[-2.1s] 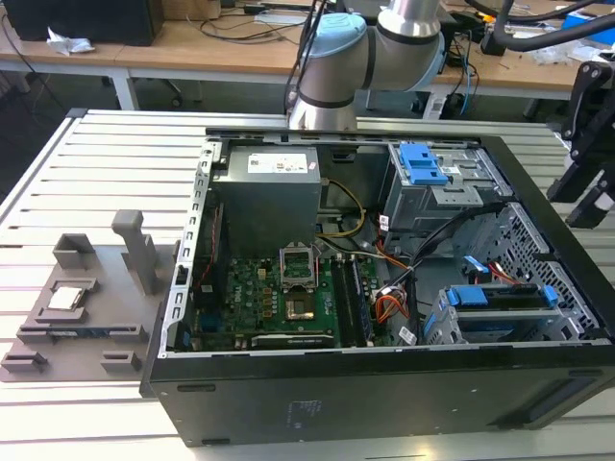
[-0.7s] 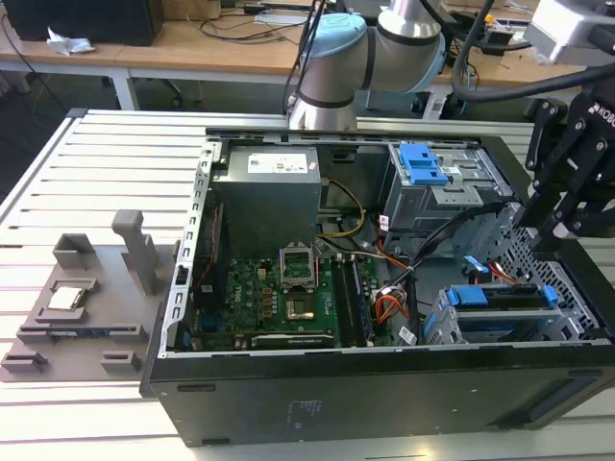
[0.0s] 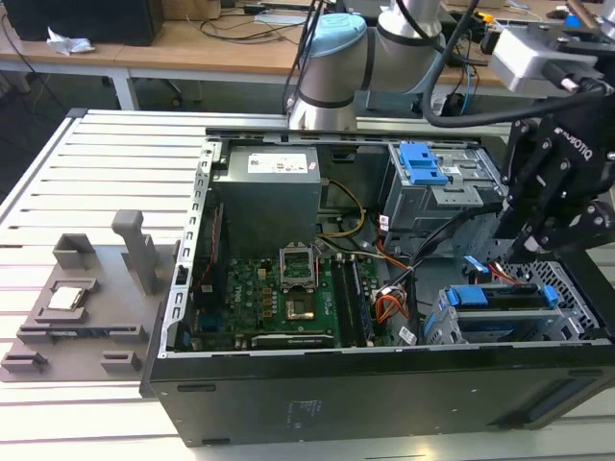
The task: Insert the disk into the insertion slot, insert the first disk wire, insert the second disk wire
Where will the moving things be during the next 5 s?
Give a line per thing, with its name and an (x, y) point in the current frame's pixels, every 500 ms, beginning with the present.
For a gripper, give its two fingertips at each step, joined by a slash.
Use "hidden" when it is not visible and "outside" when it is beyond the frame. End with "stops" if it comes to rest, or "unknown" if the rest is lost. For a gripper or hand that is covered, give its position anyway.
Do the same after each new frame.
gripper: (510, 233)/(523, 255) (491, 239)/(503, 260) (485, 245)/(496, 266) (478, 247)/(489, 267) (474, 248)/(485, 268) (470, 254)/(482, 273) (474, 259)/(487, 277) (480, 265)/(494, 284) (486, 266)/(500, 284) (486, 267)/(500, 284) (490, 272)/(496, 279)

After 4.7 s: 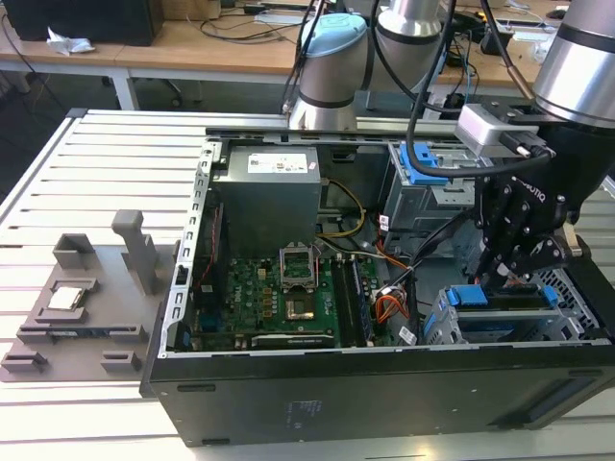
blue SATA cable with black connector: (483, 273) (486, 273) (487, 274) (488, 274) (490, 279) (493, 283) (494, 284) (493, 283) (495, 281) stops
gripper: (490, 272)/(496, 279) (490, 272)/(496, 279) (496, 271)/(502, 279) (497, 271)/(503, 278) (498, 273)/(503, 280) (502, 281)/(507, 289) (501, 279)/(508, 290) (500, 278)/(509, 292) (503, 283)/(506, 287) (504, 282)/(507, 286) (509, 276)/(512, 280)

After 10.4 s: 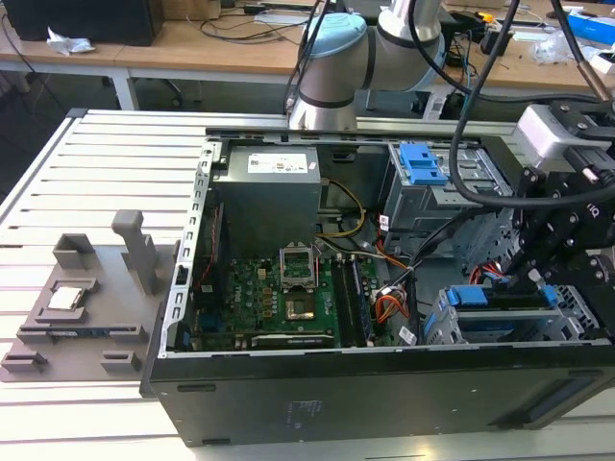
gripper: (518, 270)/(524, 280) (519, 268)/(525, 279) (519, 261)/(525, 272) (509, 262)/(515, 272) (503, 270)/(509, 280) (503, 276)/(509, 286) (506, 282)/(507, 282) (507, 282)/(507, 283) (509, 277)/(510, 278) stops

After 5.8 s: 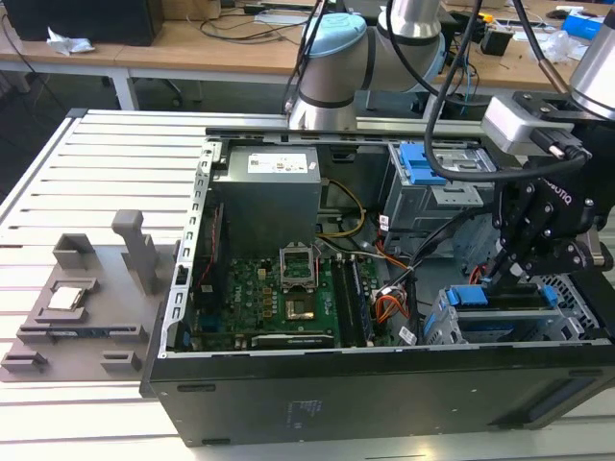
gripper: (503, 272)/(507, 278) (499, 268)/(511, 284) (494, 265)/(505, 280) (496, 272)/(507, 287) (497, 276)/(509, 291) (498, 278)/(508, 290) (502, 282)/(504, 285) (502, 281)/(505, 285) stops

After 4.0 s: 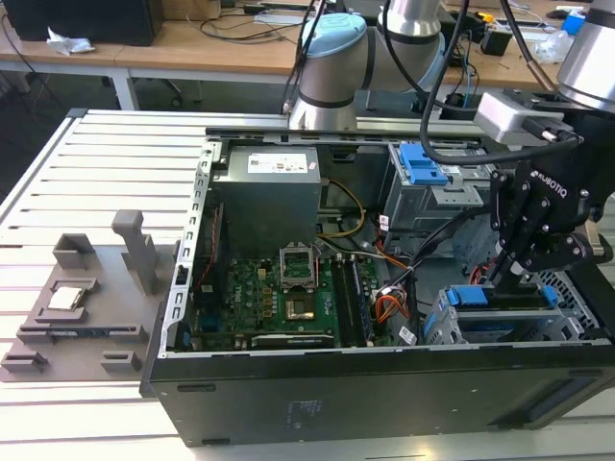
gripper: (505, 276)/(508, 279) (503, 276)/(506, 279) (505, 277)/(508, 281) (509, 278)/(511, 281) (508, 276)/(511, 279) (509, 276)/(511, 280) (510, 279)/(512, 282) (511, 281)/(513, 285) (511, 282)/(513, 286) (509, 279)/(516, 289) (521, 259)/(528, 269)

